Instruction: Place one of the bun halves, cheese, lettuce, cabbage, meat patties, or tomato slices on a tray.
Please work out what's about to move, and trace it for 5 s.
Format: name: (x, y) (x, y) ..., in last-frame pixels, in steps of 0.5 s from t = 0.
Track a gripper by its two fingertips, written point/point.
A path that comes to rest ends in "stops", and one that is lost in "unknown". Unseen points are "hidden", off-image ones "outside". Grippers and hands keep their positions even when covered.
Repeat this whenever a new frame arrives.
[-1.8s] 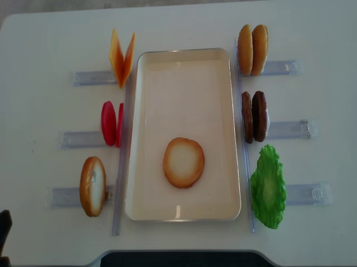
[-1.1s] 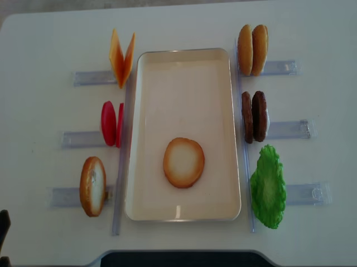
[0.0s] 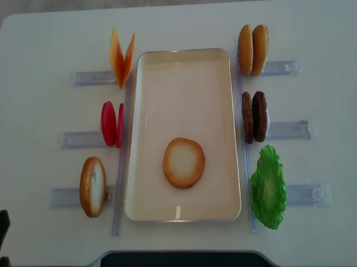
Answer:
right gripper: outside outside (328, 171)/(346, 182) (297, 198)/(322, 209) (275, 200)/(300, 209) (259, 176)/(282, 186) (255, 174)/(278, 183) (252, 174)/(277, 183) (251, 174)/(273, 181) (250, 173)/(264, 178) (251, 172)/(257, 173)

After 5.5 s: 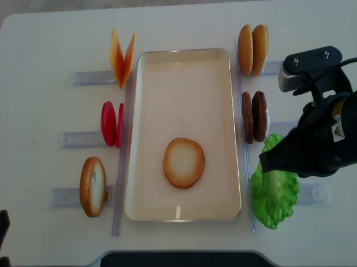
green lettuce leaf: (280, 177) (286, 166) (231, 188) (177, 208) (160, 208) (170, 172) (171, 170) (173, 168) (173, 166) (173, 162) (174, 158)
right gripper: (262, 164)/(268, 166) (268, 150)/(274, 151) (236, 164)/(242, 166) (179, 187)/(183, 189) (162, 188)/(166, 190) (172, 154)/(176, 156) (174, 151)/(178, 153) (175, 150)/(179, 152) (176, 148)/(180, 150) (177, 144)/(181, 146) (179, 141)/(182, 144)

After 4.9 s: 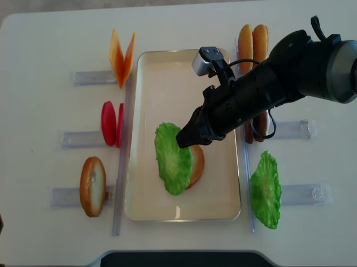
green lettuce leaf: (173, 159) (175, 157) (177, 156) (179, 159) (181, 161) stops
right gripper: (178, 141)/(182, 144) (180, 139)/(183, 142) (184, 139)/(187, 142) (186, 139)/(192, 142) (188, 139)/(197, 142) (207, 122)/(216, 132) (272, 113)/(287, 124) (344, 89)/(354, 114) outside outside outside

